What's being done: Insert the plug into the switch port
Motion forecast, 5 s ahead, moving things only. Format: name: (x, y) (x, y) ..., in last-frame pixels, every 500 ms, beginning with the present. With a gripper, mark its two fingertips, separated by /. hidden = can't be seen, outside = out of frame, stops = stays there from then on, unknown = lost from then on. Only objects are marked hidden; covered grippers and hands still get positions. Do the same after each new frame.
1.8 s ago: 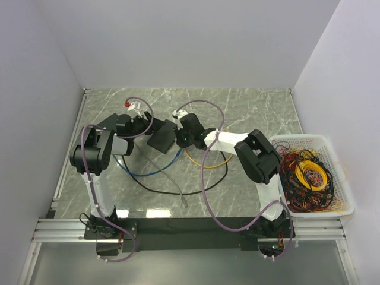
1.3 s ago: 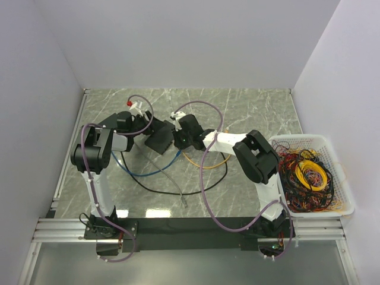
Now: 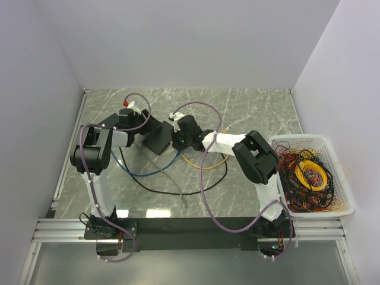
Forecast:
black network switch: (159, 138) (159, 138) (157, 137) (157, 136) (157, 135) (156, 134) (155, 128) (155, 126) stops
short yellow ethernet cable: (207, 155) (207, 155) (205, 155) (205, 155) (204, 154) (203, 154) (196, 150) stops
robot's left gripper: (154, 126)/(161, 123) (159, 127)/(165, 124) (159, 126)/(164, 124) (161, 125)/(165, 124) (161, 125)/(165, 123) (160, 122)/(164, 121) (164, 119)/(167, 119) (165, 120)/(169, 119) (160, 118)/(169, 116) (159, 119)/(169, 116) (150, 127)/(161, 121)
robot's right gripper: (173, 146)/(175, 145) (173, 146)/(174, 145) (171, 146)/(172, 145) (171, 146)/(172, 145) (170, 145)/(172, 145) (168, 143)/(170, 143) (162, 137)/(164, 137) (163, 135)/(165, 135) (163, 134)/(169, 133) (164, 132)/(171, 129) (172, 118)/(180, 117)

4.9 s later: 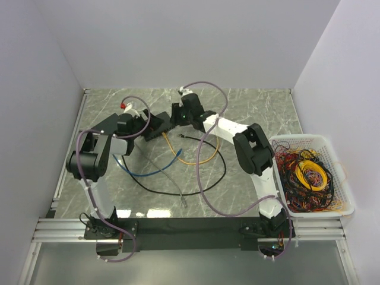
black network switch: (158, 126) (158, 126) (158, 126) (163, 122) (171, 116) (178, 108) stops
robot's left gripper: (152, 125)/(163, 120) (142, 128)/(154, 121) (140, 134)/(152, 125) (146, 129)/(158, 121) (157, 116)/(169, 109) (163, 108)/(175, 102) (153, 104)/(166, 97) (132, 118)/(147, 110) (103, 146)/(120, 137) (106, 140)/(124, 134) (100, 139)/(119, 132)
robot's right gripper: (171, 121)/(179, 120) (172, 110)/(180, 110) (172, 114)/(180, 114) (170, 117)/(177, 118) (182, 116)/(189, 118) (186, 103)/(193, 106) (196, 114)/(203, 117) (193, 126)/(201, 124) (217, 144)/(227, 140) (218, 144)/(227, 141) (214, 143)/(231, 139)

